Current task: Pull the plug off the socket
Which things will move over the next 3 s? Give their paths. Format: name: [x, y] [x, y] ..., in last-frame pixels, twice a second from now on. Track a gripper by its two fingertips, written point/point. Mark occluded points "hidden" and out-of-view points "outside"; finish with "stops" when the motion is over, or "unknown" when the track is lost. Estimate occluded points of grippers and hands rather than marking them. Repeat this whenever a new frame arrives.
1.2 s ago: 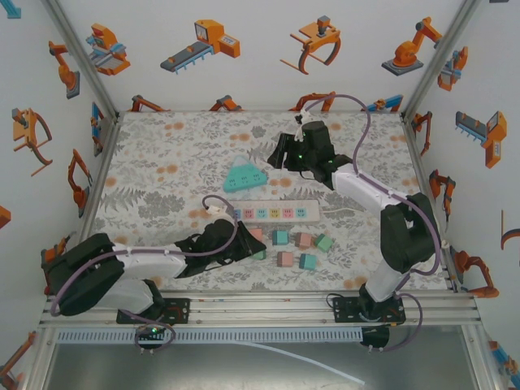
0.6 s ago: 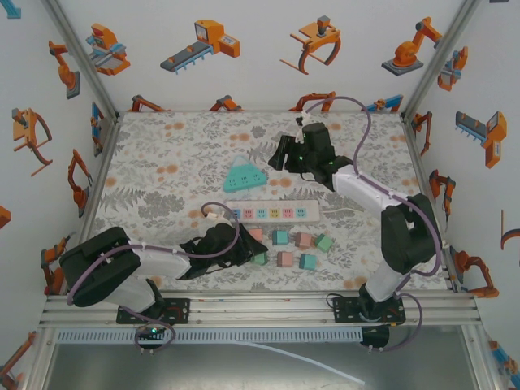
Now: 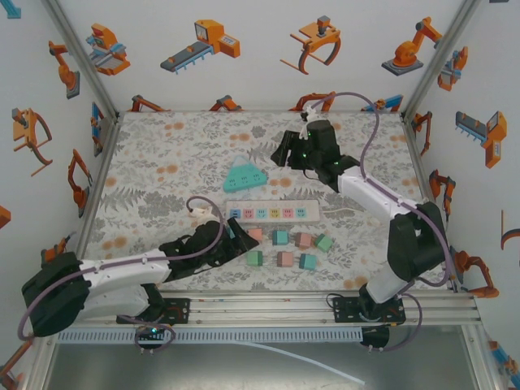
robot's left gripper: [235, 239]/[249, 231] [196, 196]/[218, 193] [139, 191]/[169, 184] [128, 202]/[156, 195] [139, 185]/[166, 179] [147, 184]/[173, 180] [147, 183]/[173, 180]
robot's right gripper: [278, 143]/[291, 145] [312, 141]/[331, 145] [362, 171]/[387, 182] [368, 176]/[393, 187] [359, 186]/[384, 193] [357, 180]/[385, 186] [357, 179]/[385, 185]

